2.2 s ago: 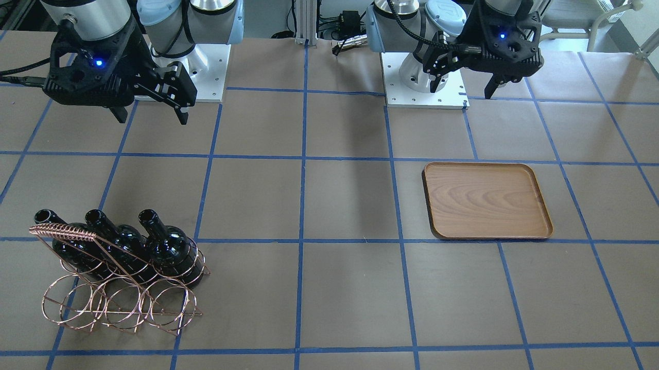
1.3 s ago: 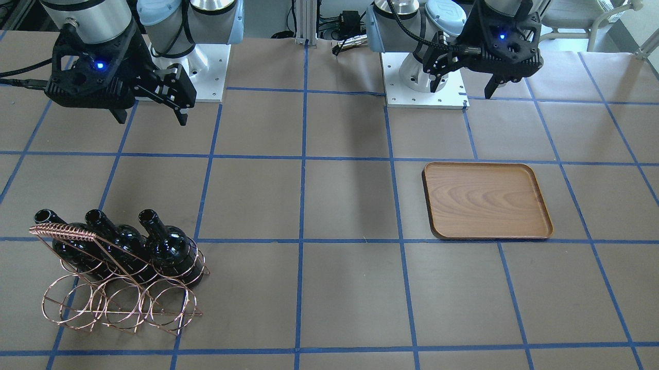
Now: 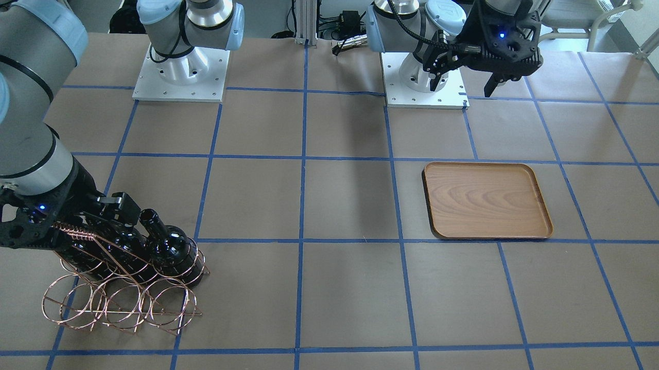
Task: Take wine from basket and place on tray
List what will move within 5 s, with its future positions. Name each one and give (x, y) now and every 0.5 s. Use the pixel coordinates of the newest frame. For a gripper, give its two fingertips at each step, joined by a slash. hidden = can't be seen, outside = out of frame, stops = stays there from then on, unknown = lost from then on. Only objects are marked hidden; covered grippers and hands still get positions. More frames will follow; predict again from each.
dark wine bottle: (122, 246) (119, 245) (130, 237) (170, 213) (209, 189) (253, 169) (310, 163) (367, 157) (382, 155) stops
robot's left gripper: (484, 94)/(435, 89) (484, 94)/(434, 89) (484, 94)/(435, 88) (482, 94)/(433, 88) (490, 97)/(441, 92) (498, 98)/(449, 94) (514, 99)/(466, 97) (517, 99)/(469, 97) (519, 99)/(470, 97) (534, 100)/(486, 98) (518, 101)/(469, 96)
robot's right gripper: (133, 225)/(82, 222) (124, 228)/(100, 226) (104, 219)/(84, 218) (85, 164)/(63, 163) (158, 139)/(140, 136) (270, 148)/(254, 143) (352, 146)/(337, 142) (389, 129)/(375, 124) (400, 126)/(380, 120) (393, 128)/(351, 117) (295, 128)/(245, 120)

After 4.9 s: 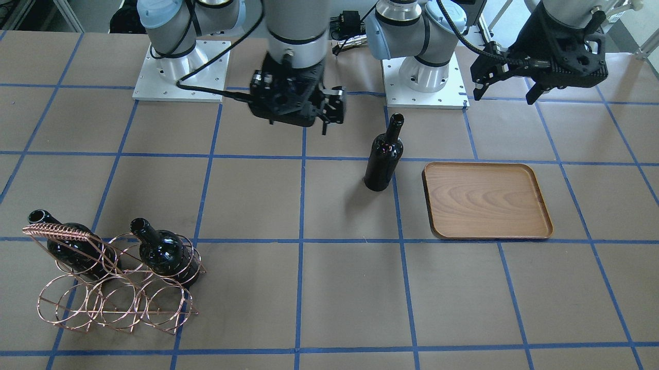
robot's left gripper: (525, 102)/(477, 98) (473, 100)/(425, 93) (430, 110)/(386, 100) (419, 119)/(378, 109) (416, 130)/(377, 120) (411, 133)/(379, 125) (409, 137)/(379, 130) (407, 138)/(382, 132) (405, 138)/(385, 133) (398, 137)/(391, 136) (398, 139)/(389, 136)
robot's right gripper: (320, 129)/(273, 120) (226, 123)/(172, 122) (214, 123)/(161, 122) (214, 123)/(160, 123) (212, 115)/(159, 114) (210, 120)/(156, 119) (207, 127)/(152, 126) (208, 128)/(152, 126) (209, 128)/(154, 126) (209, 128)/(154, 127) (186, 134)/(128, 130)

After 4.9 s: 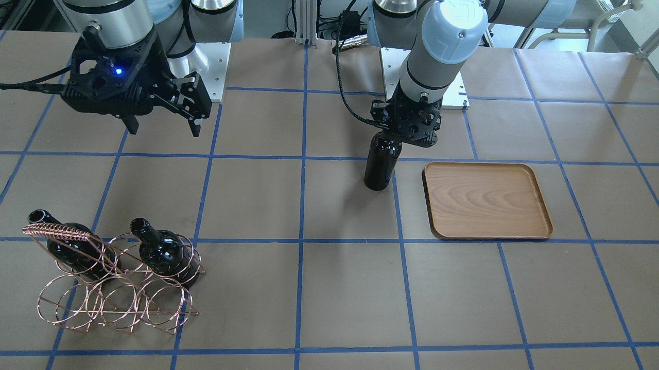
dark wine bottle: (383, 156) (383, 156) (383, 156) (384, 156) (384, 156) (395, 158) (436, 164) (477, 171) (498, 171) (507, 173) (508, 174)
robot's left gripper: (395, 137)/(392, 136) (412, 141)/(378, 132) (412, 137)/(378, 129) (405, 137)/(383, 131) (400, 136)/(387, 133) (404, 135)/(391, 132) (431, 134)/(417, 131) (503, 143)/(488, 140) (532, 147)/(518, 143) (538, 153)/(525, 149) (538, 156)/(525, 152)
robot's right gripper: (195, 133)/(139, 130) (173, 132)/(115, 127) (174, 137)/(117, 132) (175, 137)/(118, 132) (184, 136)/(130, 130) stops

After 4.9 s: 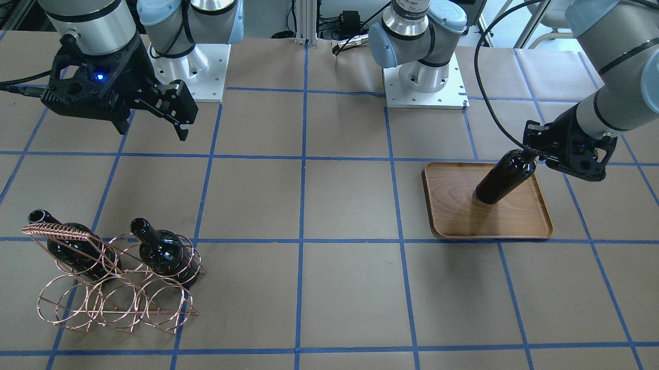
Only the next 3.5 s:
robot's left gripper: (538, 156)/(525, 151) (537, 158)/(524, 153) (548, 154)/(512, 143) (513, 135)/(465, 127) (455, 118)/(406, 111) (445, 110)/(396, 105) stops

